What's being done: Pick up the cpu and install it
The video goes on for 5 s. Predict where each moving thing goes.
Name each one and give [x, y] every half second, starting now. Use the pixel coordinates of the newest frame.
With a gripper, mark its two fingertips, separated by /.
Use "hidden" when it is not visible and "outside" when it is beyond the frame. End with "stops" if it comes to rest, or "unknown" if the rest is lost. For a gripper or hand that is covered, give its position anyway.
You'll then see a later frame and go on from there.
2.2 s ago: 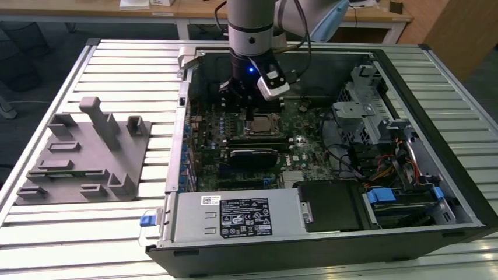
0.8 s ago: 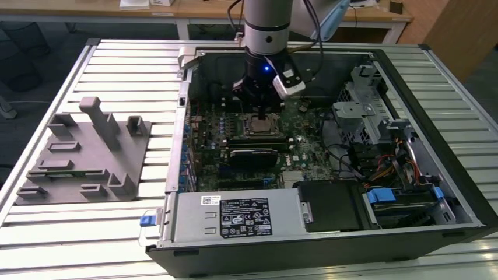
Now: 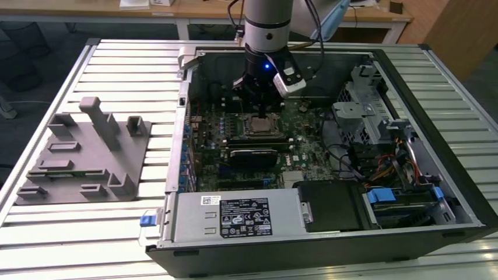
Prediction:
gripper: [261, 120]/[261, 120] [261, 120]/[261, 120] [261, 120]/[261, 120] [257, 120]/[256, 120] [250, 120]/[250, 120] [244, 120]/[244, 120] [241, 120]/[241, 120] [238, 120]/[238, 120] [236, 118]/[236, 118] [236, 115]/[236, 115] [236, 113]/[235, 113]

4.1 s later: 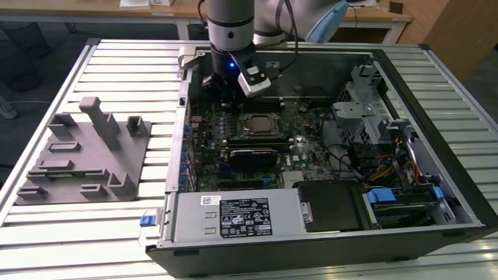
metal CPU socket lever: [236, 107] [236, 106] [236, 106] [236, 106] [237, 106] [238, 105] [239, 105] [240, 104] [243, 104] [249, 105] [255, 107]
gripper: [236, 118]/[236, 118] [236, 115]/[236, 115] [236, 112]/[235, 112] [235, 111]/[235, 111] [235, 109]/[234, 109] [234, 107]/[234, 107] [233, 106]/[233, 106] [235, 105]/[235, 105] [239, 105]/[239, 105] [243, 105]/[243, 105] [244, 105]/[244, 105]

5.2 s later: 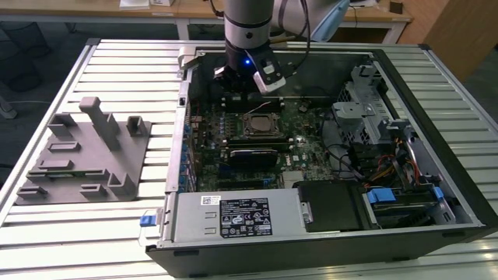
gripper: [244, 105]/[244, 105] [245, 106]/[245, 106] [247, 107]/[247, 107] [249, 107]/[249, 107] [251, 108]/[251, 108] [255, 109]/[255, 109] [258, 109]/[257, 109] [259, 109]/[258, 109] stops

